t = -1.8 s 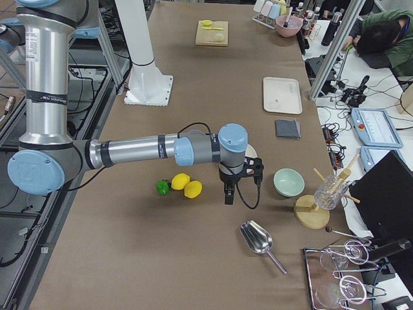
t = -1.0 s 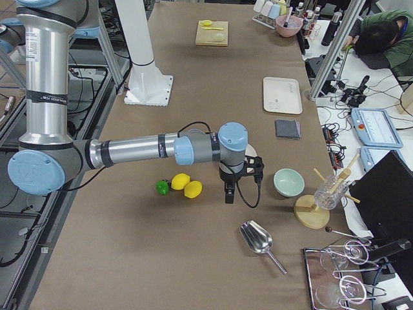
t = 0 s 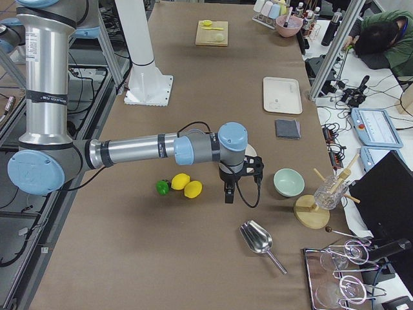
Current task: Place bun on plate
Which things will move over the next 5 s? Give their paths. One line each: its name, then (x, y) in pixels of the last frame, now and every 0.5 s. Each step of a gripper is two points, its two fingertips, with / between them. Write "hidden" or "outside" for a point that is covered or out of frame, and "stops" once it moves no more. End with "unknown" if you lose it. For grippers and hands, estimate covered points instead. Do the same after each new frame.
robot's right gripper: (229, 179)/(229, 200) (229, 179)/(229, 200) (228, 180)/(228, 201) (228, 180)/(228, 201) (228, 180)/(228, 201) (228, 181)/(227, 202) (227, 181)/(226, 202) (227, 178)/(227, 199) (236, 164)/(236, 183) (237, 158)/(237, 175) (234, 163)/(234, 179)

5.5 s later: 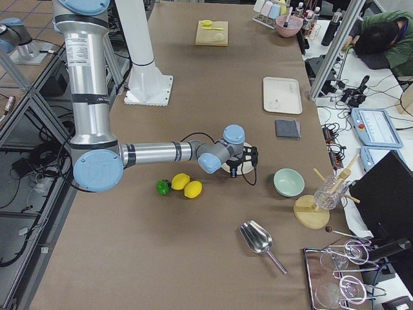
round cream plate: (237, 158) (242, 144) (247, 130) (244, 113) (234, 94) (228, 88) stops
robot's left gripper: outside outside outside outside (235, 9)/(235, 13) (235, 16)/(234, 21) (232, 24)/(232, 29) (229, 28)/(229, 33) (225, 29)/(224, 35) (220, 31)/(219, 37) (219, 35)/(218, 38)
robot's right gripper: (233, 169)/(233, 176) (237, 166)/(237, 167) (247, 145)/(247, 145) (241, 119)/(241, 119) (229, 100)/(229, 101) (223, 97)/(223, 98) (223, 100)/(223, 100) (225, 94)/(223, 101) (231, 86)/(227, 98) (236, 82)/(232, 96) (238, 81)/(234, 94)

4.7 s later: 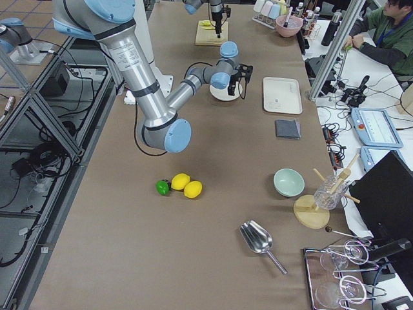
small pale bun: (219, 37) (220, 36) (222, 36) (229, 38) (235, 44) (227, 62) (226, 76) (225, 83) (225, 90) stops
robot's left gripper: (220, 32)/(218, 38) (219, 36)/(218, 38) (221, 34)/(220, 36) (230, 32)/(229, 34) (236, 43)/(236, 45) (226, 61)/(227, 63) (226, 76)/(226, 78) (224, 86)/(225, 89) (224, 88)/(225, 91) (229, 76)/(230, 85) (246, 52)/(246, 60)
robot's right gripper: (237, 82)/(233, 95) (238, 81)/(235, 94) (241, 81)/(236, 95) (245, 89)/(240, 104) (245, 114)/(244, 129) (244, 153)/(247, 170) (236, 174)/(238, 194) (235, 176)/(237, 196) (235, 175)/(237, 195) (236, 175)/(238, 195) (235, 179)/(236, 199)

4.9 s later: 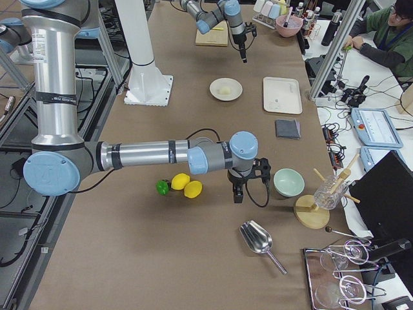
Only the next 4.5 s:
robot's left gripper: (244, 55)/(244, 63) (253, 35)/(254, 43) (251, 11)/(253, 19) outside outside stops
robot's right gripper: (235, 178)/(237, 199) (233, 186)/(234, 208) (230, 191)/(231, 214) (229, 191)/(230, 214) (230, 191)/(231, 213) (231, 190)/(232, 212) (231, 189)/(232, 212) stops

